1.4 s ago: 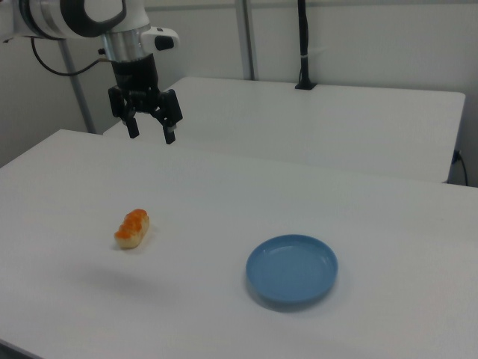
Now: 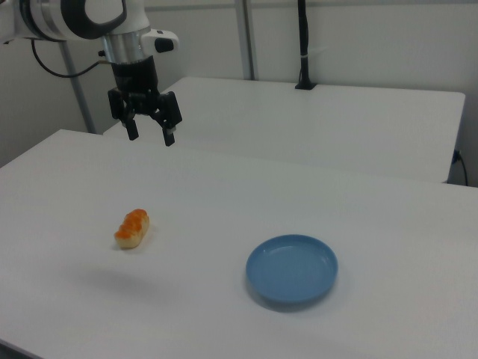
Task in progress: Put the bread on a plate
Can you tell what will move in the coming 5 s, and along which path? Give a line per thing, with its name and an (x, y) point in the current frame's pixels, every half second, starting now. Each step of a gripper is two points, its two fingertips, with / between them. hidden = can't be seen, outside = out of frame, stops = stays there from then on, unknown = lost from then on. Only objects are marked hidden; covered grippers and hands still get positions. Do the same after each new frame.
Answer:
orange-topped bread loaf: (132, 228) (132, 228) (132, 228) (132, 228) (132, 228) (132, 228) (131, 228) (128, 223) (130, 209) (162, 167) (203, 191)
gripper: (170, 143)/(137, 139) (165, 158)/(133, 153) (157, 175)/(124, 171) (139, 182)/(107, 181) (140, 208)/(110, 208) (141, 223)/(112, 223) (139, 229)/(119, 229) (135, 230)/(126, 230) (129, 211)/(120, 211) (165, 167)/(155, 167) (230, 173)/(219, 173)

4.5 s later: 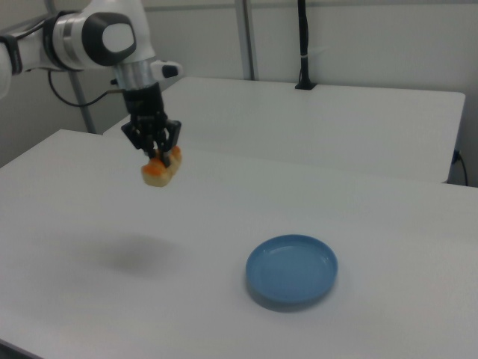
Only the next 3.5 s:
orange-topped bread loaf: (162, 166) (204, 192) (246, 217) (287, 243) (287, 256) stops
gripper: (166, 167)/(156, 167) (231, 173)/(220, 173) (285, 210)/(273, 210) (296, 242)/(281, 241) (304, 251)/(276, 249) (298, 223)/(266, 219) (212, 157)/(182, 151) (168, 149)/(138, 144)

